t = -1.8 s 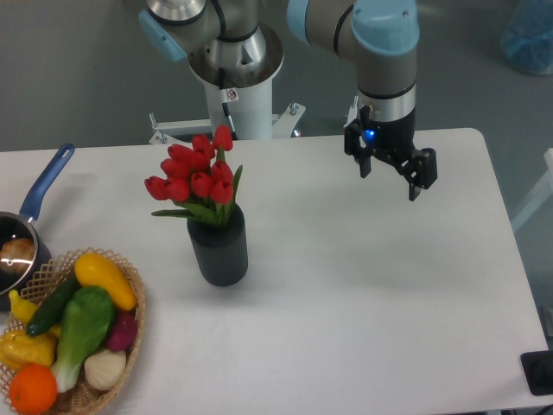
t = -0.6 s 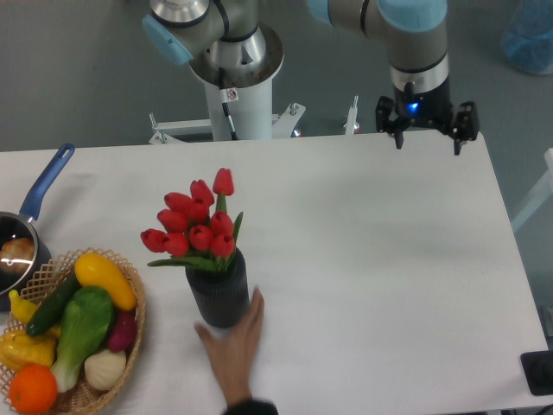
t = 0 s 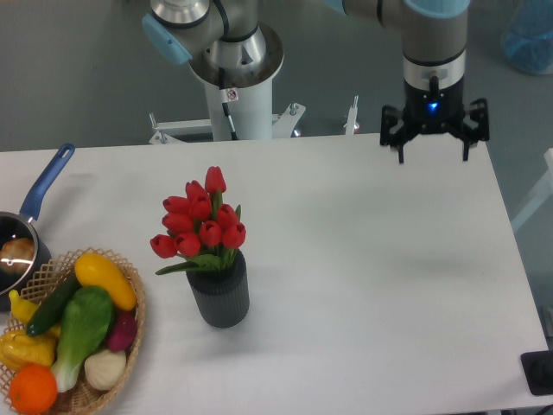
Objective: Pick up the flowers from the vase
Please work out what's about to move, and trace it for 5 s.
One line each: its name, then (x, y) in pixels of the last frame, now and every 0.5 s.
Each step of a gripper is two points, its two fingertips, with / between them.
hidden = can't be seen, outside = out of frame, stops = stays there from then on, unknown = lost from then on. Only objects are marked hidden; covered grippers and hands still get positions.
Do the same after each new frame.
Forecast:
gripper: (460, 153)/(402, 155) (438, 214)/(379, 227) (394, 262)/(337, 279) (343, 279)/(284, 297) (362, 261)/(303, 267) (364, 250)/(310, 232) (317, 270)/(283, 235) (290, 255)/(261, 220) (284, 254)/(251, 218) (266, 258)/(234, 221) (253, 261)/(223, 222)

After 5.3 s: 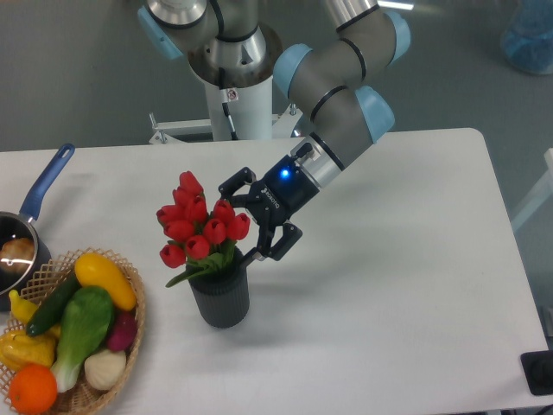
red tulip bouquet: (202, 234) (202, 235) (202, 237) (201, 239) (199, 239) (197, 239) (197, 234) (211, 222) (221, 199) (223, 189) (233, 181)
dark ribbed vase: (219, 288) (219, 288) (219, 288) (219, 288) (219, 287) (219, 286) (219, 285) (220, 287) (238, 297) (243, 289) (242, 284)
gripper: (240, 262)/(211, 223) (240, 267)/(212, 227) (224, 267)/(199, 227) (222, 266)/(201, 233) (220, 262)/(204, 239) (213, 252)/(212, 251) (209, 251)/(208, 249) (216, 246)/(215, 244) (233, 218)/(232, 217) (230, 211)/(228, 209) (237, 207)/(235, 205)

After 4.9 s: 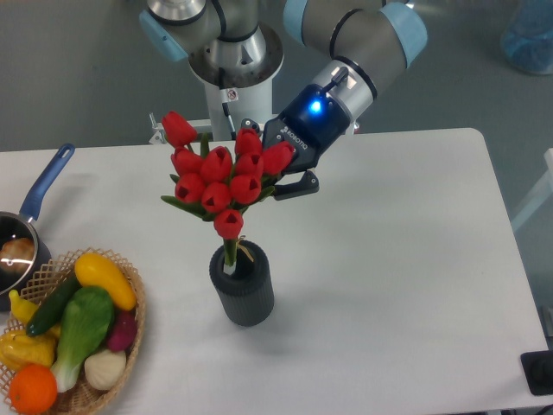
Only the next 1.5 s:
red tulip bouquet: (226, 184) (256, 172) (268, 154) (296, 140)
gripper: (235, 207)/(233, 205) (264, 197)/(262, 195) (275, 175)/(273, 174) (282, 165)/(280, 164)

